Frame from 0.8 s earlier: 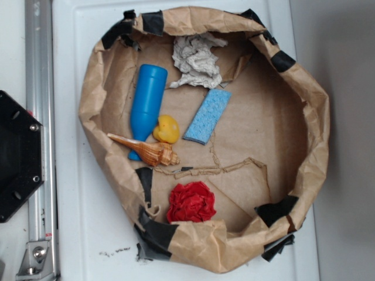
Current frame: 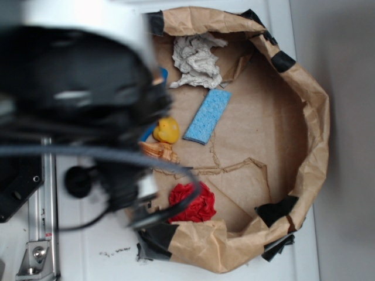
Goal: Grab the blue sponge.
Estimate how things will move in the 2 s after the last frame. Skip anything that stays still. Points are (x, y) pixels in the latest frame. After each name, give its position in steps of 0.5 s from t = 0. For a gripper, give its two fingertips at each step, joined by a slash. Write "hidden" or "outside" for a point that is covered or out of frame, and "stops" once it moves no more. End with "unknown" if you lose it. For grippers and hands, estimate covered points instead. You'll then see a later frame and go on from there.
blue sponge: (207, 117) (207, 117) (206, 117) (202, 110) (199, 107)
black robot gripper: (70, 117)/(126, 143) (164, 101)/(215, 129) (195, 109)/(216, 120) (192, 105)/(214, 117) (191, 103)/(213, 116)

